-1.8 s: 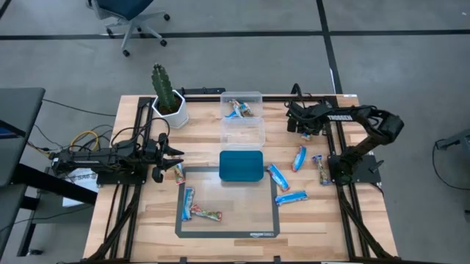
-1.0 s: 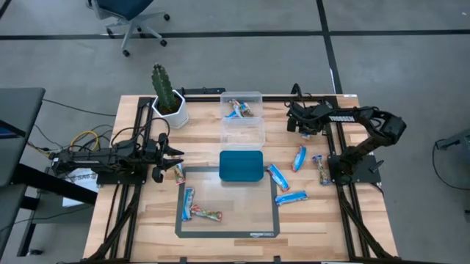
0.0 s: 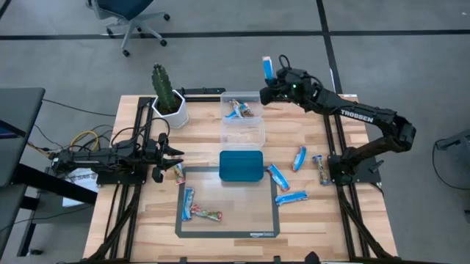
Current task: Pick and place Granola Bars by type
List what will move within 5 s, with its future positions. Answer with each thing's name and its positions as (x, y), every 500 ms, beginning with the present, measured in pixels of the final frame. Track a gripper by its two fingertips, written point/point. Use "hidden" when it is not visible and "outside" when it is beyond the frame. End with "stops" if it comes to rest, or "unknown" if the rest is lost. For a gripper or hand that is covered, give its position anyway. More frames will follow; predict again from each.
blue granola bar: (269, 73) (256, 81) (247, 90) (245, 98) (248, 109) stops
robot's right gripper: (266, 80)/(267, 79) (254, 90)/(255, 89) (249, 99)/(250, 97) (246, 102)/(248, 99) (246, 105)/(250, 99) (268, 114)/(271, 108) (293, 129)/(297, 125) (305, 138)/(310, 136) (313, 145)/(319, 144) (308, 149)/(314, 148) (310, 154)/(316, 153)

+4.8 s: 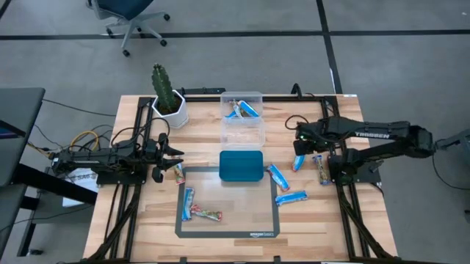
blue granola bar: (321, 170) (321, 170) (321, 170) (321, 170) (321, 170) (321, 170) (321, 170) (319, 170) (315, 171) (308, 172) (303, 172)
robot's right gripper: (308, 151)/(314, 150) (316, 158)/(322, 157) (319, 164)/(325, 163) (317, 168)/(323, 167) (315, 166)/(321, 166) (317, 168)/(324, 167) (313, 169)/(321, 168) (316, 170)/(321, 169) (315, 172)/(315, 172) (299, 171)/(300, 171) (297, 172)/(299, 171)

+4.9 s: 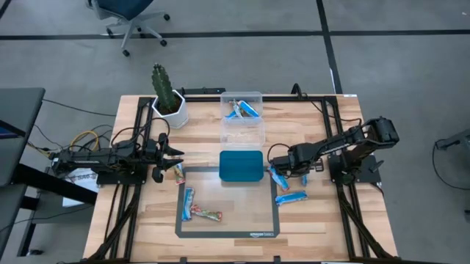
blue granola bar: (303, 172) (303, 172) (302, 172) (301, 172) (296, 170) (282, 157) (273, 137) (272, 126) (258, 122) (245, 117) (243, 131)
robot's right gripper: (298, 171)/(298, 171) (297, 171)/(305, 170) (300, 174)/(309, 172) (299, 175)/(305, 174) (297, 174)/(299, 174) (280, 160)/(282, 160) (265, 140)/(267, 139) (271, 129)/(272, 128) (257, 130)/(258, 128) (246, 126)/(247, 124) (245, 128)/(247, 124)

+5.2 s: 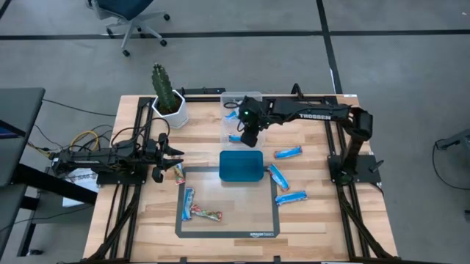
blue granola bar: (292, 198) (292, 198) (292, 198) (292, 198) (292, 198) (292, 198) hidden hidden hidden (262, 182) (245, 150)
robot's right gripper: (246, 131)/(248, 126) (260, 141)/(262, 135) (294, 175)/(296, 169) (308, 201)/(308, 195) (296, 201)/(295, 195) (294, 204)/(292, 193) (291, 203)/(288, 193) (289, 201)/(288, 196) (283, 201)/(283, 197) (258, 185)/(258, 181) (238, 149)/(239, 145)

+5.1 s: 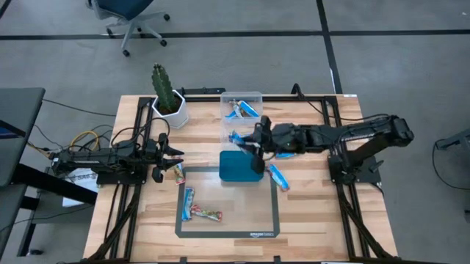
blue granola bar: (242, 144) (234, 120) (241, 131) stops
robot's right gripper: (238, 144)/(239, 140) (231, 123)/(233, 120) (239, 131)/(240, 128) (239, 133)/(241, 130) (235, 133)/(239, 126) (249, 146)/(252, 138) (269, 166)/(269, 157) (280, 163)/(280, 155) (286, 158)/(286, 150) (289, 157)/(289, 149) (291, 158)/(291, 150)

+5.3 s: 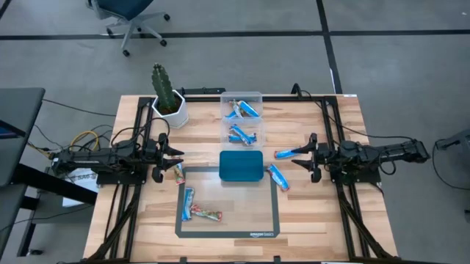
blue granola bar: (188, 204) (188, 204) (188, 204) (188, 204) (188, 204) (188, 204) (188, 204) (188, 204) (187, 204) (190, 201) (195, 196)
robot's left gripper: (184, 154)/(183, 160) (184, 154)/(183, 160) (184, 156)/(183, 158) (180, 161)/(180, 165) (184, 174)/(187, 177) (182, 191)/(186, 194) (189, 195)/(194, 198) (184, 198)/(190, 201) (187, 200)/(195, 204) (191, 202)/(194, 203) (206, 175)/(208, 175)

